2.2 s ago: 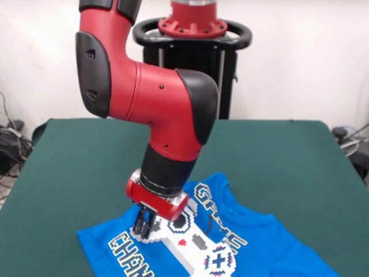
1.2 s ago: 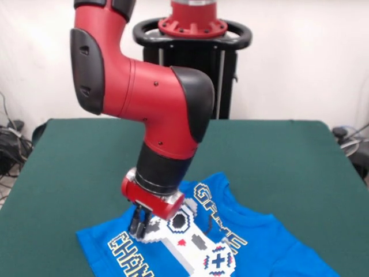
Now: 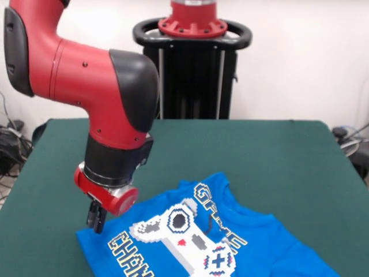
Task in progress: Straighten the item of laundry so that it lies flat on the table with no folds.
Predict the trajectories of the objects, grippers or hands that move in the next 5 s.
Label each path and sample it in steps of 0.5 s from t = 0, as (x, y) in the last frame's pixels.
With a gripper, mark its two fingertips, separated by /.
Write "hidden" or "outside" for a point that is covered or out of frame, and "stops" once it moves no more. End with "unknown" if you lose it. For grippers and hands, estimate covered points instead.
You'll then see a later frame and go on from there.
gripper: (97, 229)/(97, 229) (106, 233)/(106, 233) (106, 233)/(106, 233) (106, 234)/(106, 234) (105, 235)/(105, 235) (104, 236)/(104, 236) (100, 239)/(100, 239) (92, 251)/(92, 251) (84, 259)/(84, 259) (72, 262)/(72, 262) (71, 262)/(71, 262)

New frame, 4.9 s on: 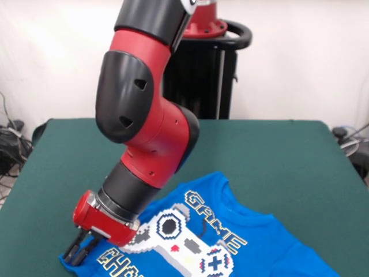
gripper: (72, 262)/(72, 262) (63, 263)/(63, 263) (39, 234)/(39, 234) (52, 205)/(52, 205) (115, 199)/(115, 199) (159, 195)/(159, 195) (190, 193)/(190, 193) (209, 191)/(209, 191) (212, 171)/(212, 171) (212, 163)/(212, 163) (222, 171)/(222, 171)

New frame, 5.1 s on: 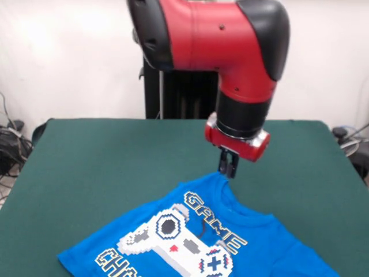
blue printed T-shirt: (193, 250) (193, 250) (193, 250) (193, 250) (193, 250) (193, 250) (193, 249) (192, 248) (192, 248) (194, 239) (197, 219)
gripper: (227, 173)/(227, 173) (223, 176)/(221, 176) (219, 178)/(202, 169) (201, 171)/(184, 161) (205, 176)/(189, 167) (204, 188)/(189, 180) (200, 193)/(184, 185) (192, 193)/(192, 193) (192, 192)/(192, 192) (202, 183)/(202, 183) (216, 150)/(216, 150)

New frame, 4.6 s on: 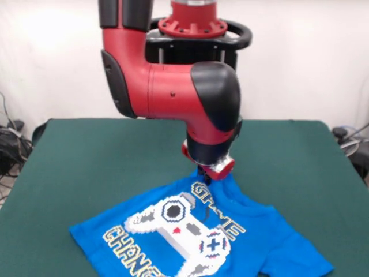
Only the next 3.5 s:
blue printed T-shirt: (194, 237) (198, 214) (199, 200) (194, 200) (192, 200) (193, 200) (194, 200) (195, 201)
gripper: (205, 180)/(205, 180) (219, 145)/(219, 145) (208, 131)/(208, 131) (183, 136)/(183, 136) (171, 135)/(171, 135) (195, 140)/(195, 140) (232, 153)/(232, 153) (250, 162)/(250, 162)

